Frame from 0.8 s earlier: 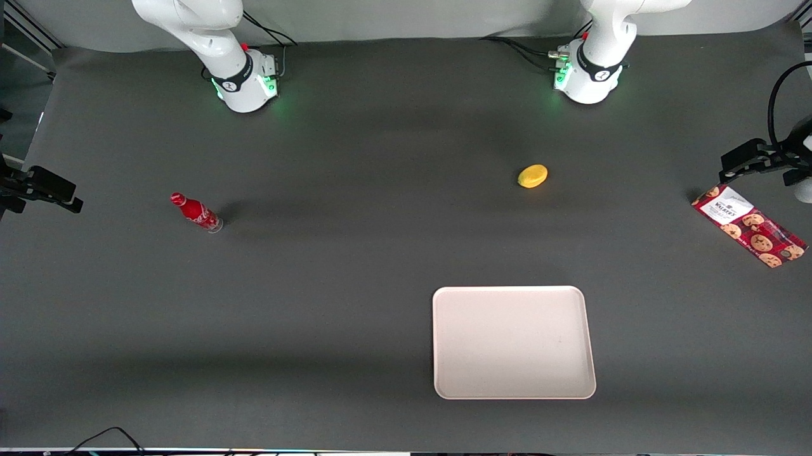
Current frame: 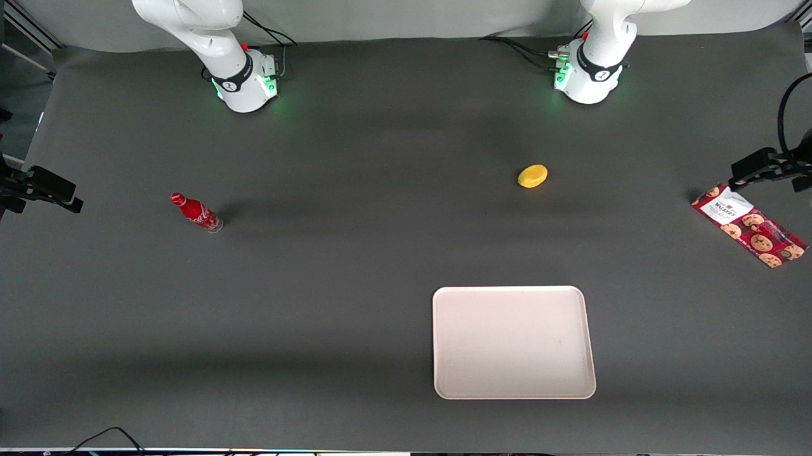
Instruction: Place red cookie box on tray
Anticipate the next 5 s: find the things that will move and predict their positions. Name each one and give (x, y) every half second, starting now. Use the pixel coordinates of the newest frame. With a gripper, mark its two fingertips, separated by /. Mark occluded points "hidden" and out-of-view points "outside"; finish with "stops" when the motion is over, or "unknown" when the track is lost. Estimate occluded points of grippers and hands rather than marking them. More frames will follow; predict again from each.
red cookie box: (750, 225) (750, 225) (750, 225) (750, 225) (750, 225) (750, 226) (766, 232) (773, 250) (696, 284) (614, 313) (585, 333)
right gripper: (732, 167)/(730, 185) (757, 190)/(758, 201) (782, 212)/(787, 216) (760, 229)/(753, 228) (747, 234)/(740, 229) (747, 229)/(741, 226) (769, 234)/(760, 232) (776, 249)/(765, 249) (688, 279)/(681, 278) (599, 306)/(596, 303) (573, 330)/(570, 326)

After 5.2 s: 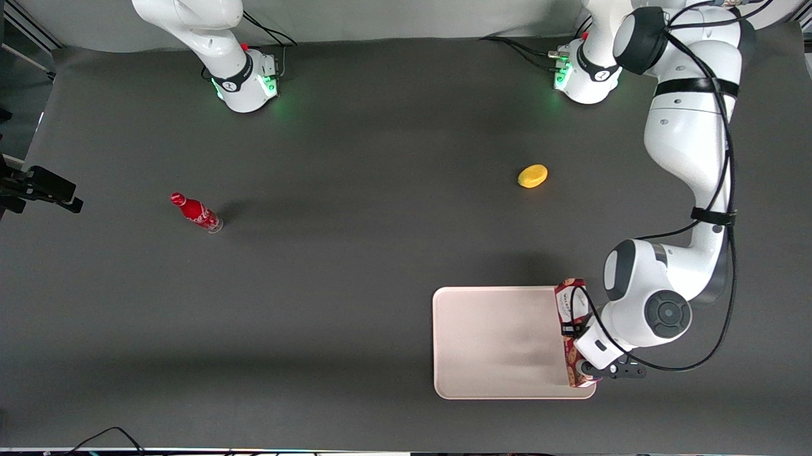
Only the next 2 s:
right gripper: (563, 331)/(561, 327) (561, 334)/(558, 330) (557, 339)/(556, 333) (612, 303)/(611, 294) (669, 265)/(667, 254)

